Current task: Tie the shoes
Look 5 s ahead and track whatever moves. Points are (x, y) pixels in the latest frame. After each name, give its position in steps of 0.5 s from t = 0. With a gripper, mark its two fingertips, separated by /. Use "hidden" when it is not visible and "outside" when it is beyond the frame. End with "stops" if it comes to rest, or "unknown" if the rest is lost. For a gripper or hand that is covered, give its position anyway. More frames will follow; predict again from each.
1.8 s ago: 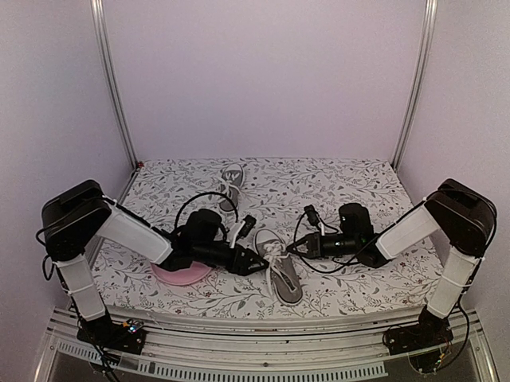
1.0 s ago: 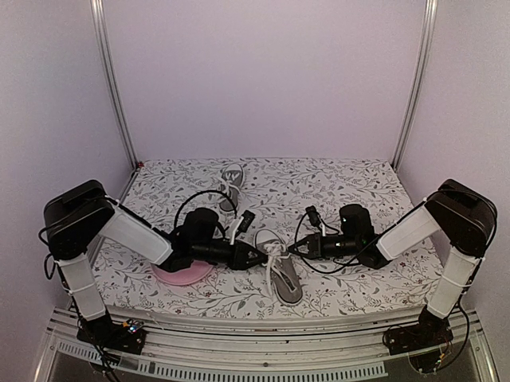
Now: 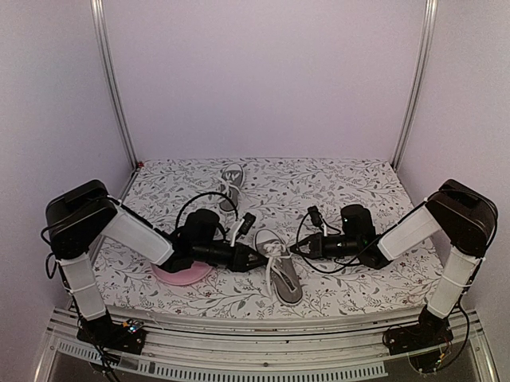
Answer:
robot's right gripper: (291, 249)/(292, 249) (294, 251)/(300, 253) (281, 235)/(289, 237) (278, 246)/(279, 246) (276, 241)/(277, 241) (278, 229)/(278, 229) (280, 228)/(280, 228) (286, 231)/(286, 231) (281, 226)/(289, 229) (277, 233)/(283, 234) (278, 237)/(281, 238)

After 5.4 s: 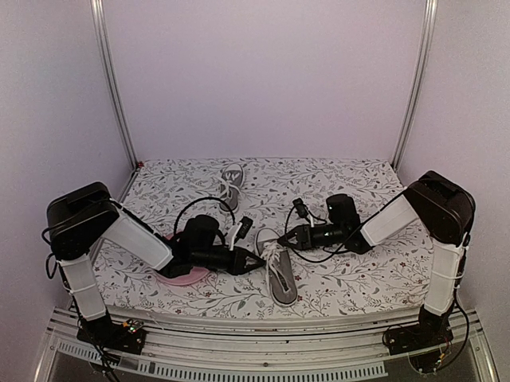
robot's left gripper: (263, 263)/(264, 263) (264, 264)/(264, 265) (265, 267)/(265, 267) (265, 270)/(266, 270) (255, 254)/(267, 259) (266, 247)/(278, 252) (264, 251)/(275, 255) (265, 249)/(274, 251) (269, 250)/(273, 251) (269, 250)/(273, 250) (255, 247)/(270, 250)
robot's right gripper: (279, 242)/(283, 242) (281, 230)/(281, 230) (280, 227)/(281, 227) (282, 227)/(282, 227) (279, 222)/(288, 224) (285, 237)/(290, 237) (278, 243)/(283, 244) (278, 244)/(279, 244) (283, 242)/(284, 243) (293, 248)/(294, 248) (295, 246)/(300, 247)

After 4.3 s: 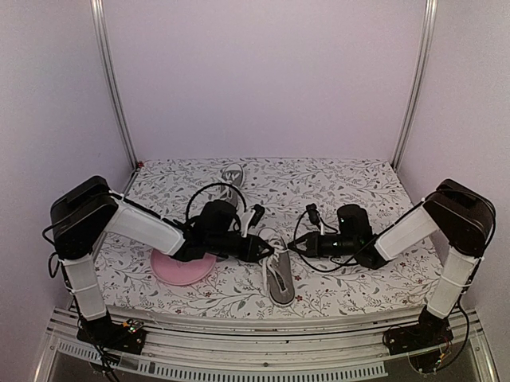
robot's left gripper: (269, 250)/(272, 251) (263, 248)/(276, 251) (246, 260)/(259, 260) (261, 277)/(267, 277) (271, 275)/(271, 275) (279, 269)/(280, 268) (278, 267)/(286, 260) (264, 263)/(276, 257) (270, 264)/(280, 259) (288, 255)/(297, 253) (254, 281)/(261, 285)
robot's right gripper: (289, 246)/(289, 246) (296, 248)/(297, 248) (294, 240)/(303, 242) (297, 239)/(306, 241) (298, 242)/(307, 243) (296, 249)/(305, 251) (295, 254)/(304, 255) (293, 278)/(302, 278) (289, 290)/(296, 289) (297, 291)/(305, 290) (298, 289)/(306, 288)

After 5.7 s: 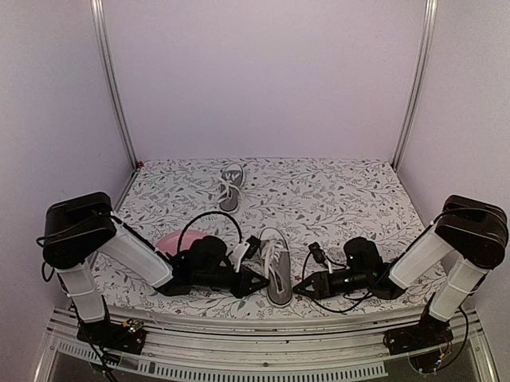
robot's left gripper: (266, 281)/(268, 282) (269, 278)/(269, 278) (271, 279)/(271, 279) (277, 272)/(277, 272) (256, 274)/(266, 271) (245, 258)/(255, 255) (258, 255)/(263, 253) (257, 260)/(258, 260) stops
robot's right gripper: (294, 290)/(300, 290) (287, 293)/(290, 293) (281, 295)/(284, 295) (279, 297)/(281, 296) (288, 295)/(294, 292) (298, 253)/(308, 251) (285, 233)/(296, 231) (278, 227)/(288, 225) (269, 232)/(276, 230) (265, 239)/(268, 237) (267, 242)/(267, 242)

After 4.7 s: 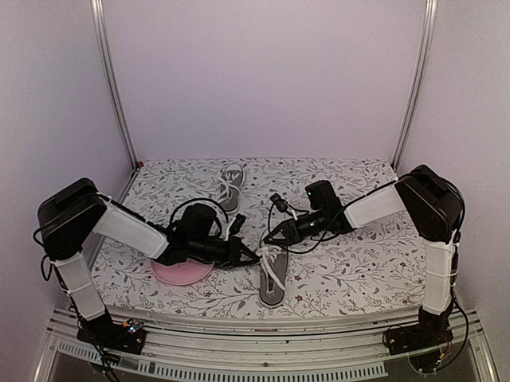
robot's left gripper: (258, 260)/(258, 260) (252, 262)/(258, 260) (255, 260)/(257, 259) (258, 260)/(258, 260) (256, 268)/(256, 268) (251, 274)/(251, 273) (250, 275)/(250, 275) (248, 276)/(250, 276) (242, 256)/(254, 252) (254, 250)/(267, 248) (257, 253)/(268, 251)
robot's right gripper: (265, 242)/(267, 241) (267, 241)/(268, 241) (267, 240)/(267, 240) (272, 227)/(272, 227) (278, 224)/(278, 224) (282, 227)/(283, 227) (283, 227)/(283, 227) (282, 227)/(284, 228) (287, 223)/(298, 225) (284, 236)/(295, 237) (284, 237)/(293, 238)

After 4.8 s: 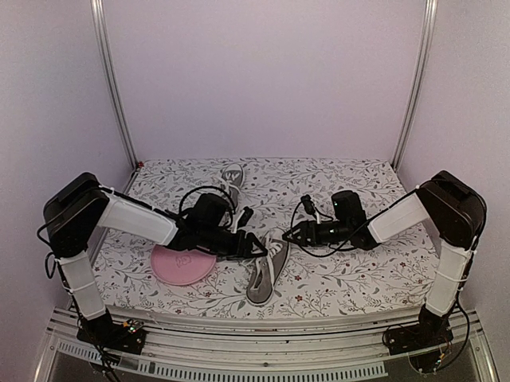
robot's left gripper: (254, 254)/(266, 253) (258, 252)/(269, 249) (267, 251)/(267, 251) (267, 252)/(267, 252) (267, 254)/(267, 254) (266, 254)/(266, 254) (259, 261)/(263, 261) (249, 266)/(256, 266) (254, 270)/(255, 270) (259, 273)/(260, 273) (241, 266)/(249, 264)
robot's right gripper: (284, 237)/(293, 238) (283, 237)/(293, 238) (284, 238)/(293, 238) (277, 243)/(281, 242) (270, 246)/(272, 246) (270, 248)/(270, 248) (274, 254)/(275, 254) (277, 253)/(278, 253) (281, 252)/(281, 252) (283, 249)/(288, 248) (273, 253)/(285, 244)

